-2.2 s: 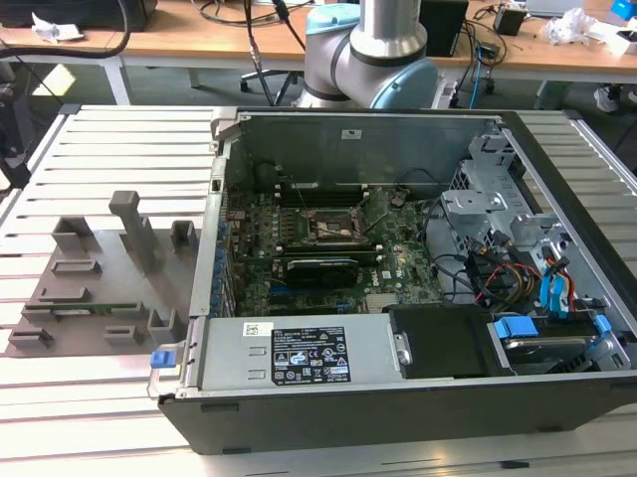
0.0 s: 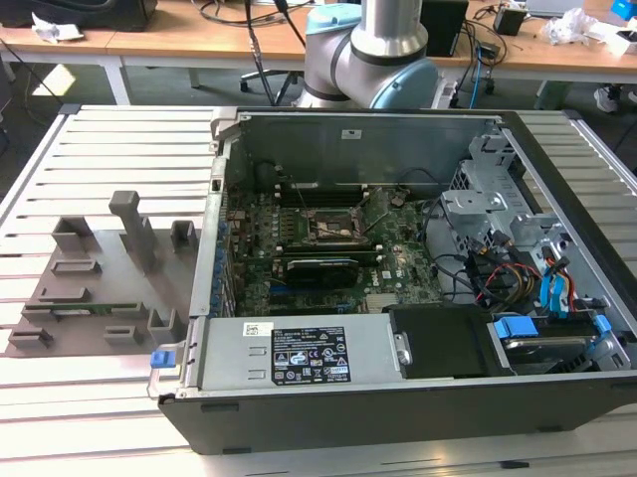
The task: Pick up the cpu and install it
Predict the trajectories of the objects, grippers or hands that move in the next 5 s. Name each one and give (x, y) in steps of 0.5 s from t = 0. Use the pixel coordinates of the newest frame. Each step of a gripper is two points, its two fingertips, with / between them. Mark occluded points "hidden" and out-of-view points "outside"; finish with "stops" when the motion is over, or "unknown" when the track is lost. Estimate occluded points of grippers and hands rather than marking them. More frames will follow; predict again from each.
square silver CPU: hidden hidden hidden hidden (21, 149) (29, 149) (35, 150) (42, 150) (49, 151) (54, 152) (59, 153)
gripper: (4, 158)/outside (5, 158)/outside (15, 158)/outside (28, 158)/outside (57, 161)/(9, 163) (64, 160)/(16, 163) (71, 161)/(23, 163) (76, 161)/(29, 163) (82, 162)/(36, 164) (87, 163)/(40, 165) (93, 164)/(46, 166)

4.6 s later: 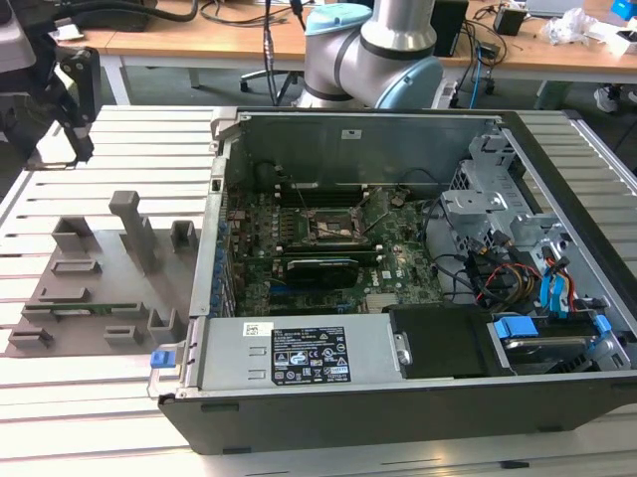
square silver CPU: (55, 152) (60, 153) (65, 154) (70, 155) (73, 157) (77, 159) (81, 161) (85, 163) (91, 165) (107, 166) (134, 167)
gripper: (88, 163)/(41, 165) (94, 164)/(48, 166) (99, 165)/(53, 167) (102, 166)/(56, 168) (106, 168)/(61, 170) (109, 170)/(64, 172) (112, 171)/(68, 173) (116, 173)/(72, 175) (121, 177)/(77, 179) (138, 176)/(96, 178) (164, 176)/(122, 178)

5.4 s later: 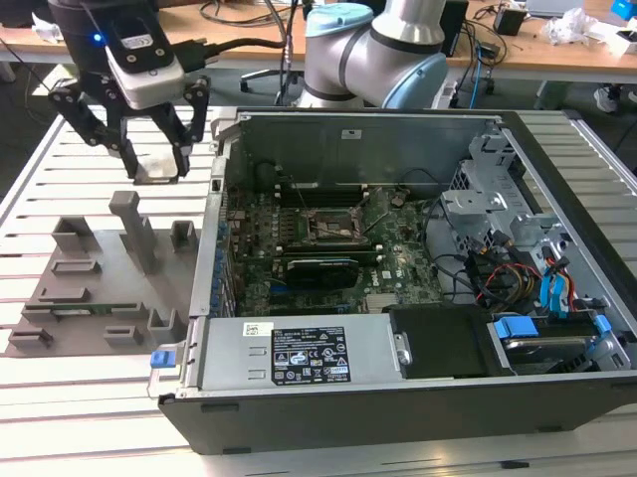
square silver CPU: (156, 168) (175, 169) (190, 169) (201, 169) (211, 170) (220, 171) (228, 171) (236, 172) (241, 172) (246, 172) (252, 173)
gripper: (186, 177)/(145, 179) (206, 177)/(164, 179) (220, 177)/(179, 179) (228, 178)/(187, 180) (235, 179)/(195, 181) (242, 179)/(202, 181) (250, 179)/(209, 181) (258, 179)/(218, 181) (264, 180)/(224, 181) (268, 180)/(228, 182) (273, 180)/(234, 182)

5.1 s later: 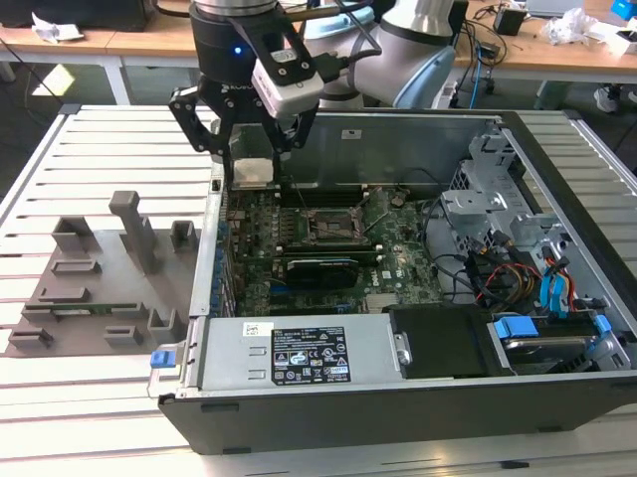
square silver CPU: (253, 173) (259, 173) (265, 173) (270, 173) (276, 174) (282, 174) (287, 175) (294, 176) (299, 177) (303, 177) (308, 178)
gripper: (275, 180)/(235, 182) (280, 180)/(241, 182) (286, 181)/(247, 182) (292, 181)/(253, 182) (297, 181)/(259, 183) (303, 181)/(264, 183) (307, 182)/(269, 183) (313, 182)/(275, 184) (318, 182)/(279, 184) (323, 183)/(284, 185) (328, 184)/(290, 185)

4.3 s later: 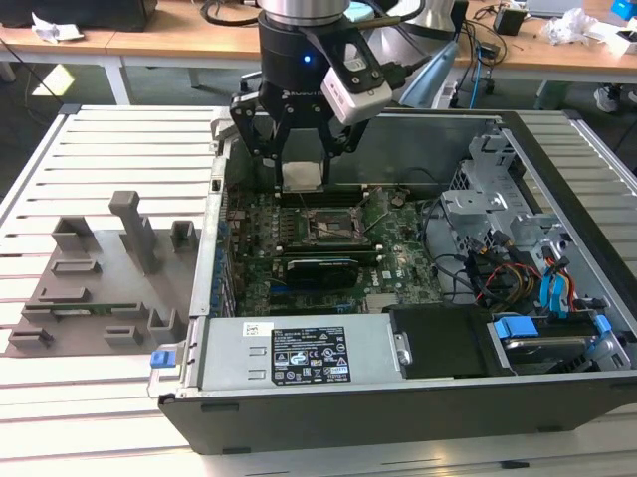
square silver CPU: (302, 177) (306, 177) (311, 178) (316, 180) (320, 180) (325, 179) (329, 178) (334, 177) (337, 177) stops
gripper: (321, 183)/(283, 185) (326, 183)/(288, 185) (330, 184)/(292, 186) (336, 186)/(298, 188) (340, 186)/(302, 188) (343, 184)/(306, 186) (347, 183)/(310, 185) (350, 183)/(314, 184) (354, 182)/(318, 183) stops

